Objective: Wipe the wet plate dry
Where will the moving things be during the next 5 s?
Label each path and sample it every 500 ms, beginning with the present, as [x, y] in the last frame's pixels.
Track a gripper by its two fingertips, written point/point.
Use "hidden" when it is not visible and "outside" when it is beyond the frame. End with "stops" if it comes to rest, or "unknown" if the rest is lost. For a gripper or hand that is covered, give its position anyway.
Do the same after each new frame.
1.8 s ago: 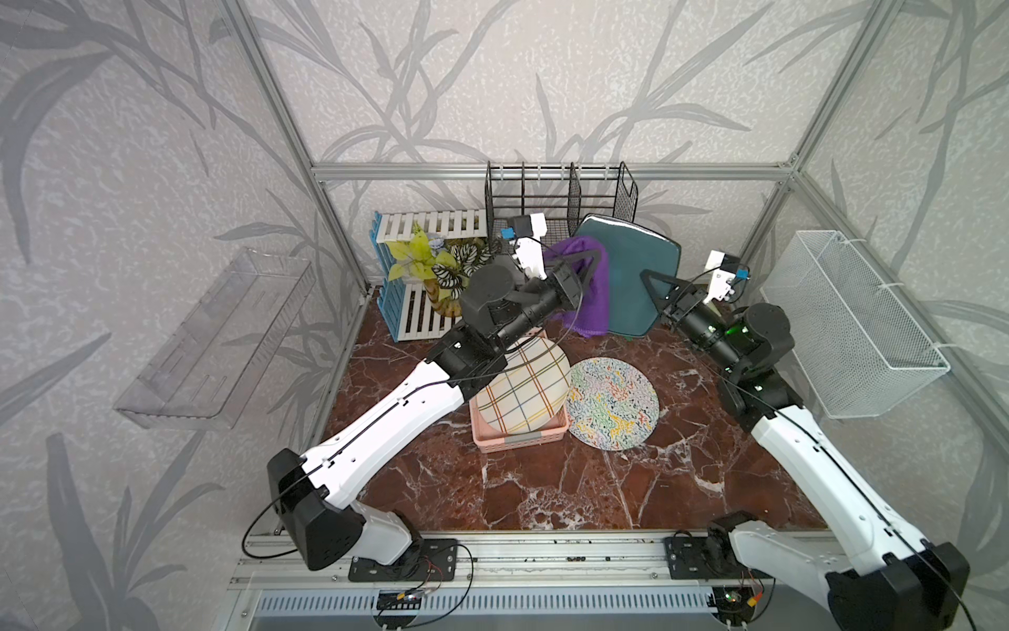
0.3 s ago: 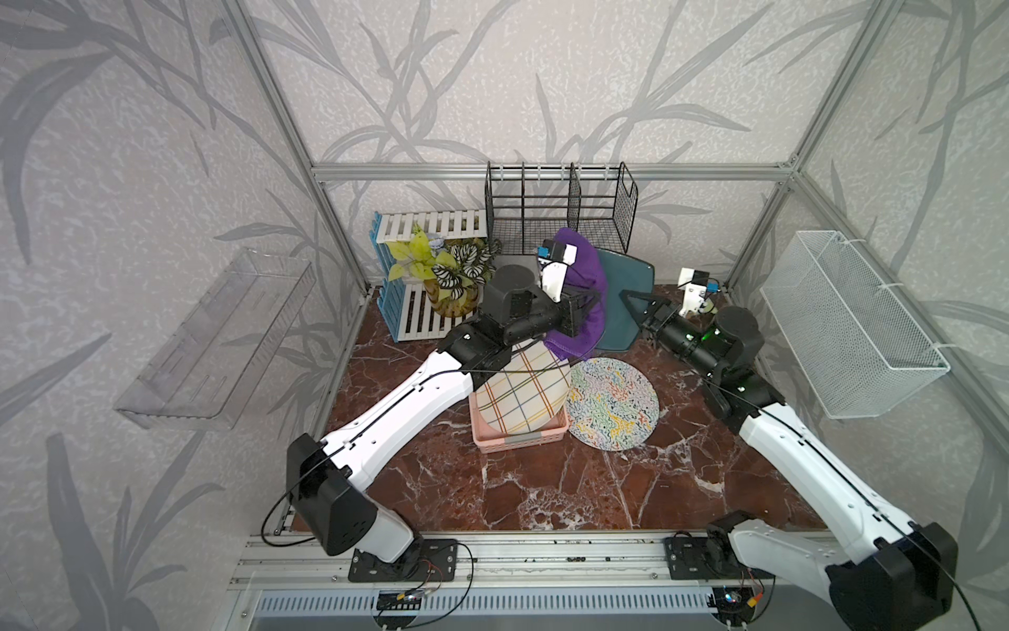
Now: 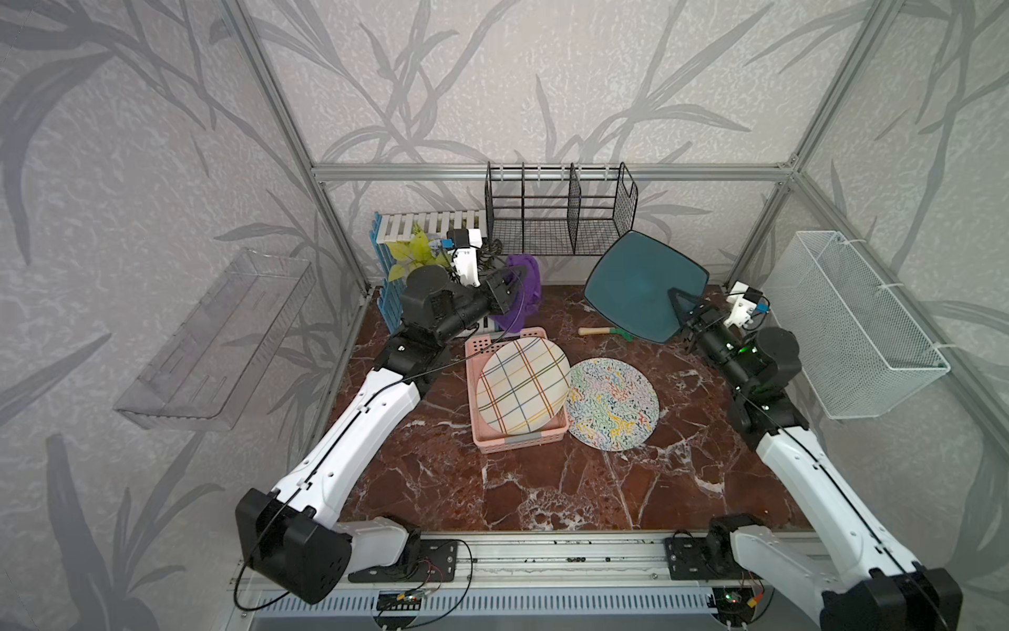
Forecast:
purple cloth: [519, 292] [560, 309] [601, 317] [564, 320] [528, 322] [492, 325] [476, 349] [460, 372] [455, 402] stops
dark teal square plate: [646, 286] [616, 295] [621, 241] [627, 292] [633, 343] [638, 394] [625, 401] [612, 408] stops
left gripper: [522, 270]/[525, 276] [550, 286]/[553, 292] [579, 289]/[582, 295] [550, 292]/[553, 299] [522, 296]/[524, 302] [494, 300]/[495, 306] [479, 323]/[481, 330] [465, 347]/[467, 353] [460, 381]/[464, 385] [467, 390]/[471, 393] [467, 381]/[472, 385]
right gripper: [668, 290]/[672, 300] [640, 298]/[645, 308] [645, 251]/[650, 262] [650, 298]/[654, 308] [654, 345]/[658, 354] [659, 393]/[662, 401] [651, 384]/[655, 396] [643, 376]/[648, 391] [588, 362]/[593, 374] [553, 356]/[557, 364] [542, 363]/[547, 369]

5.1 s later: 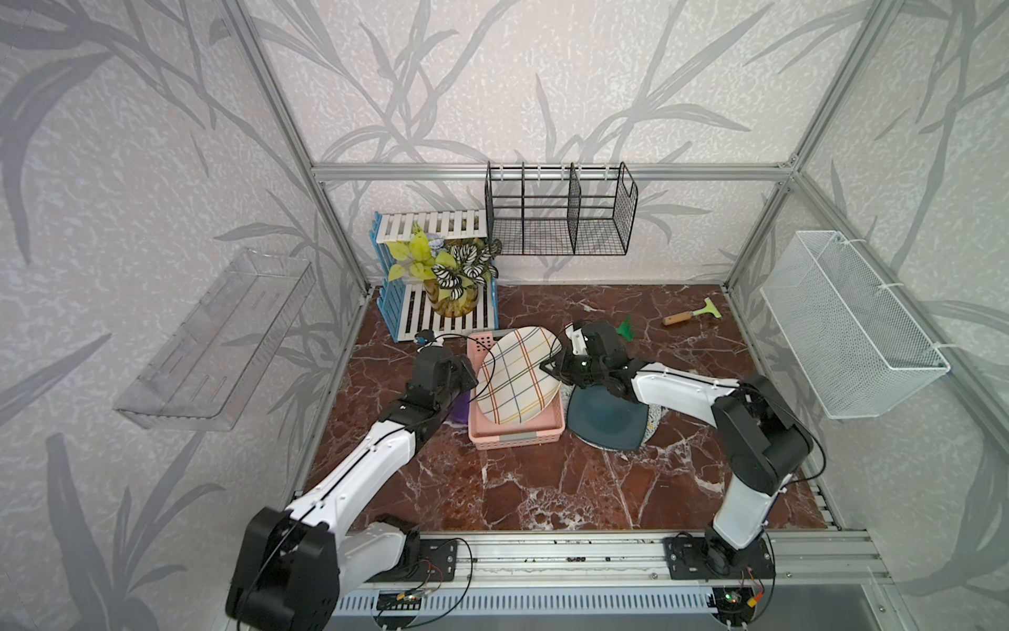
purple cloth: [457, 402] [524, 339] [543, 329] [552, 323] [563, 314] [555, 299] [569, 297] [597, 302] [554, 266] [569, 272] [589, 284]
round white plaid plate: [519, 375] [524, 337] [529, 333] [531, 335] [533, 336] [544, 322] [565, 301] [594, 275] [626, 232] [593, 207] [590, 196]
left gripper: [467, 379]/[471, 383] [531, 319]/[532, 327] [548, 321]/[548, 329] [554, 322]/[554, 330] [560, 319]/[560, 327] [552, 301]/[552, 309] [565, 296]/[565, 303] [594, 299]/[594, 306] [544, 258]/[546, 264] [545, 262]/[549, 268] [565, 271]/[569, 277]
right gripper: [541, 364]/[545, 371] [553, 334]/[555, 344] [560, 329]/[562, 340] [564, 329]/[566, 339] [568, 328]/[569, 338] [573, 318]/[576, 326] [595, 304]/[596, 313] [627, 289]/[626, 298] [656, 254]/[659, 265] [628, 232]/[633, 243] [626, 222]/[631, 233]

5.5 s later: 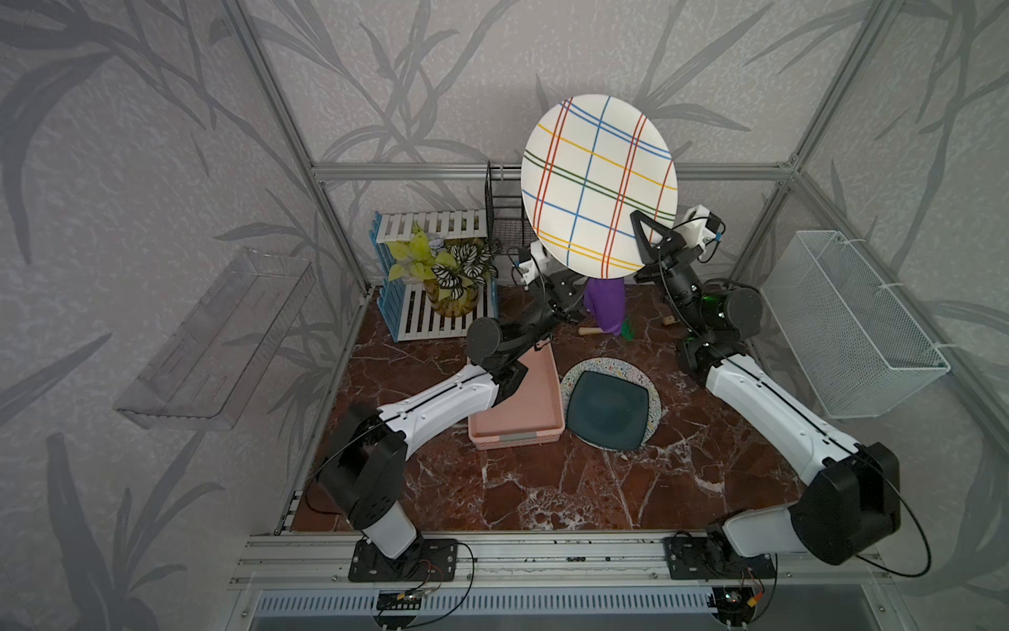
purple cloth: [605, 293] [577, 271] [549, 249] [540, 254] [531, 258] [554, 277] [540, 271] [550, 295] [483, 315] [455, 325] [455, 328]
round white plaid plate: [599, 186] [572, 244] [544, 301] [545, 300] [545, 298] [579, 269] [593, 221] [580, 242] [610, 329] [619, 372] [613, 386]
left gripper: [585, 278]/[588, 284] [568, 260]/[571, 267] [552, 243]/[553, 251] [543, 246]/[545, 254] [535, 249]/[536, 257] [550, 269]/[552, 275] [521, 262]/[525, 268] [525, 291]/[530, 298] [474, 305]/[478, 313] [454, 312]/[457, 320] [453, 315]/[456, 323]
right gripper: [634, 213]/[638, 226] [605, 256]/[609, 267] [575, 298]/[580, 308] [576, 297]/[581, 307] [577, 297]/[582, 306] [617, 276]/[618, 288] [631, 240]/[635, 251] [617, 258]/[622, 268] [639, 334]/[643, 342] [643, 372]/[647, 380] [635, 384]/[640, 392]

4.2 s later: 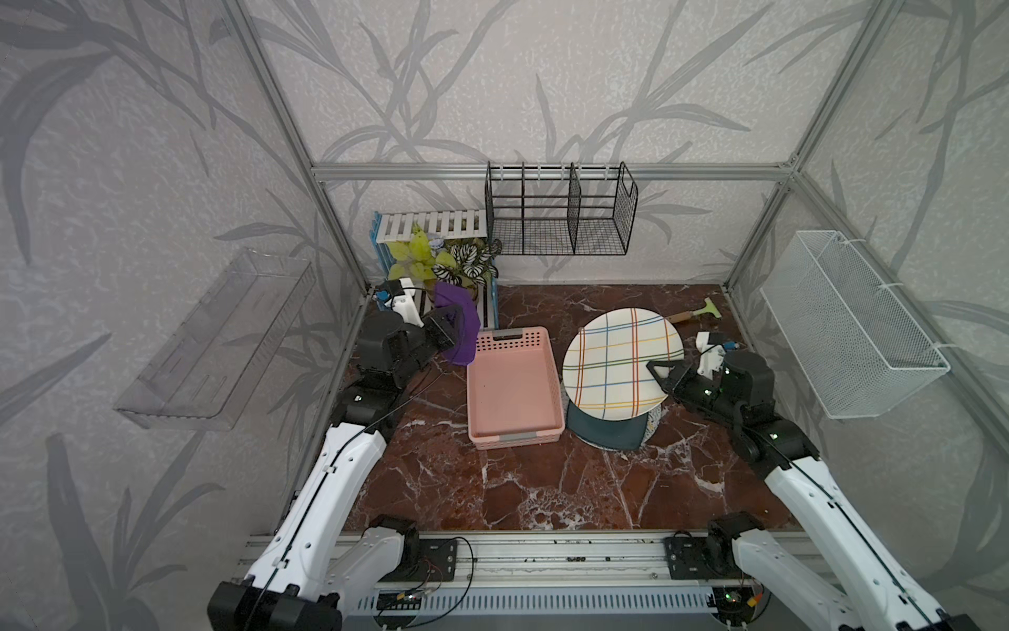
purple cloth: [456, 323] [455, 326] [454, 329] [451, 334] [443, 340] [437, 351] [440, 376] [441, 395] stops
round white plaid plate: [623, 364] [617, 378] [611, 391] [608, 402] [609, 408] stops
left gripper: [454, 311]/[457, 319] [453, 313]/[457, 321] [453, 316]/[456, 324] [450, 321]/[453, 328] [443, 330]/[447, 337] [438, 340]/[442, 345] [436, 354]/[444, 353] [431, 365]/[443, 361] [413, 371]/[429, 368] [417, 376]/[433, 373] [420, 381]/[437, 378]
right gripper: [648, 364]/[651, 372] [640, 377]/[644, 384] [632, 389]/[637, 397] [632, 394]/[636, 404] [642, 388]/[646, 403] [652, 380]/[656, 398] [665, 361]/[664, 378] [677, 349]/[672, 365] [687, 369]/[681, 383] [680, 371]/[675, 385] [672, 373]/[668, 388]

